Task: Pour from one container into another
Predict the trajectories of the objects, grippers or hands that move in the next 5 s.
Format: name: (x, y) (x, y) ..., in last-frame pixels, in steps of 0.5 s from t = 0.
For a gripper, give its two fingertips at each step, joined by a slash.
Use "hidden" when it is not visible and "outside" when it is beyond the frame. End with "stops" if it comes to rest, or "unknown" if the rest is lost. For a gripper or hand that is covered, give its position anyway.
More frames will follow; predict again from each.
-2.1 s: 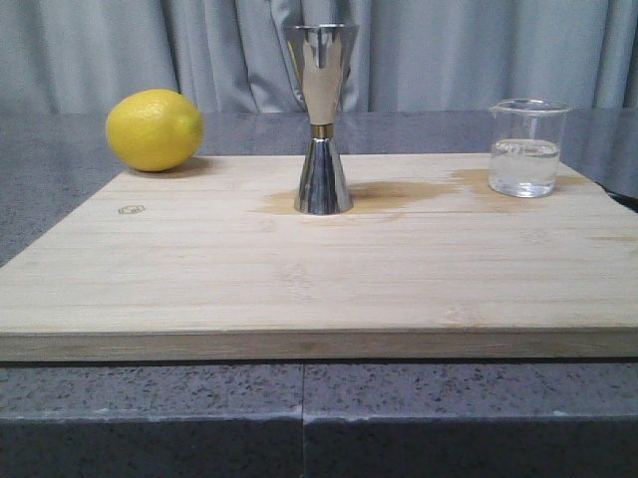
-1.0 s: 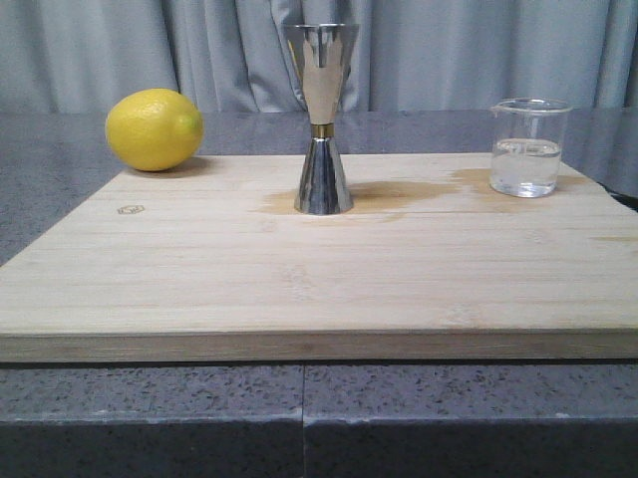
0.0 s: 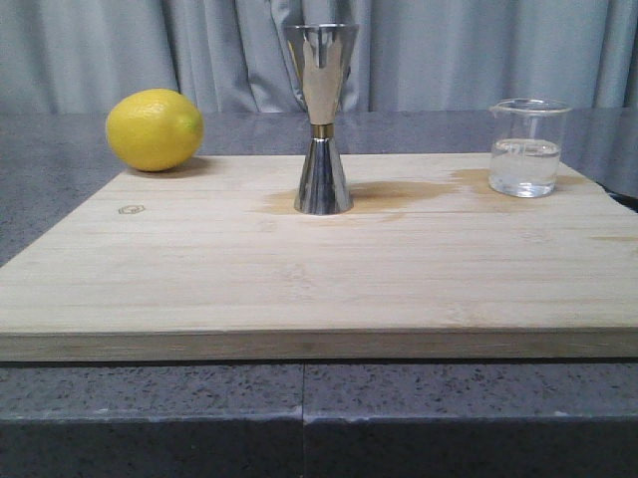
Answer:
robot's left gripper: outside outside outside outside outside outside (64, 36)/(85, 22) (134, 86)/(145, 82) (202, 129)/(212, 142) (294, 143)/(306, 159) (347, 125)/(361, 143)

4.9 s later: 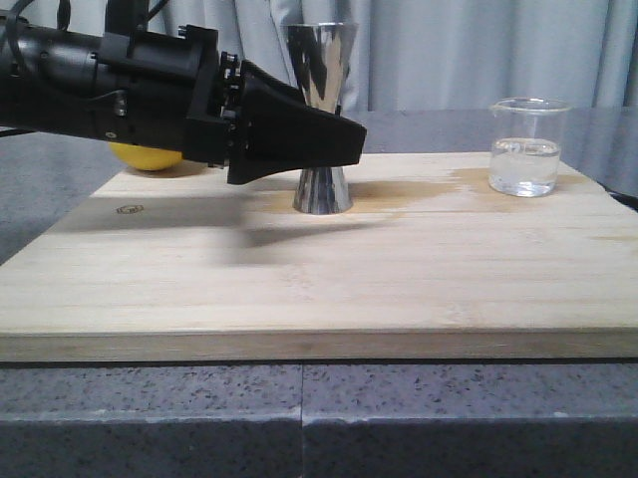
small clear glass beaker: (526, 147) (526, 147) (526, 147) (526, 147) (526, 147) (526, 147) (526, 147) (526, 147) (526, 147) (526, 141) (524, 108)
robot's right gripper: outside outside outside outside outside (590, 38)/outside (538, 134)/(627, 124) (484, 161)/(567, 151) (469, 171)/(548, 162) (485, 165)/(532, 160) (492, 141)/(538, 137)

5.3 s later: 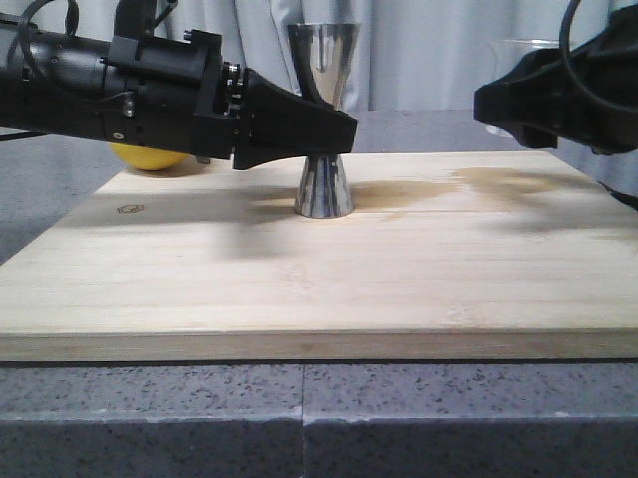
small clear glass beaker: (523, 89) (463, 54) (443, 31) (423, 8) (407, 3) hidden hidden (389, 4) (388, 9) stops
robot's right gripper: (483, 113)/(528, 107) (432, 83)/(471, 67) (410, 58)/(447, 37) (400, 8)/outside (386, 16)/outside outside outside (375, 12)/outside (383, 36)/outside (386, 32)/outside (385, 26)/outside

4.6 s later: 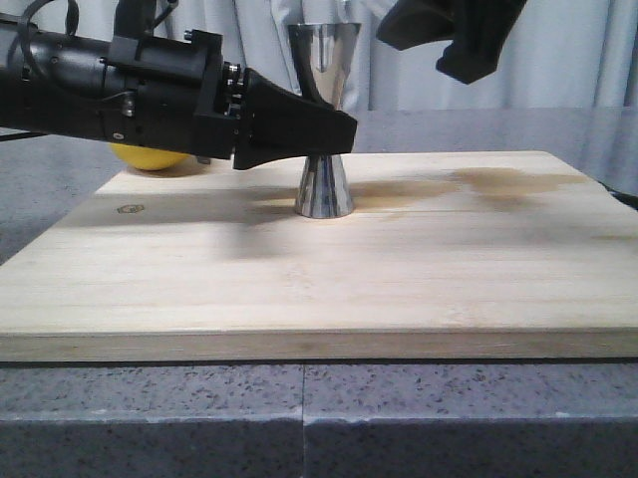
small clear glass beaker: (387, 9) (383, 6) (381, 5) (380, 3) (380, 2) (380, 1) (390, 0) (446, 0) (515, 43) (510, 88) (509, 126)
robot's right gripper: (385, 31)/outside (383, 25)/outside (381, 19)/outside (381, 16)/outside (381, 12)/outside (380, 10)/outside (371, 10)/outside (415, 3)/outside (480, 69)/(518, 55) (485, 104)/(514, 95) (473, 150)/(501, 140)

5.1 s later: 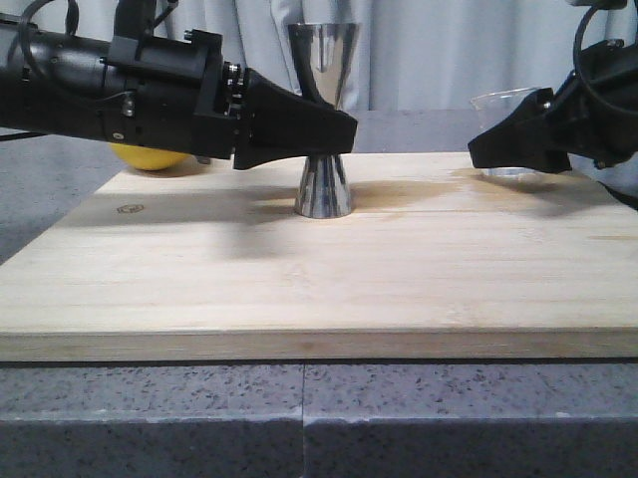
small clear glass beaker: (508, 133) (524, 137) stops
robot's right gripper: (473, 154)/(502, 144) (478, 161)/(512, 150) (491, 80)/(541, 69) (568, 7)/(632, 14) outside outside/(605, 1) outside (598, 37)/outside outside outside outside

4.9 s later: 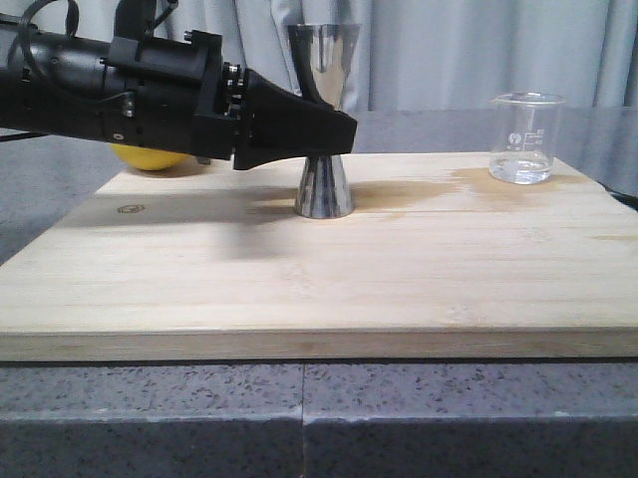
robot's left gripper: (353, 133)/(358, 137) (353, 133)/(358, 137) (352, 132)/(359, 138) (348, 110)/(360, 118) (287, 116)/(301, 129) (154, 63)/(171, 67) outside outside stops

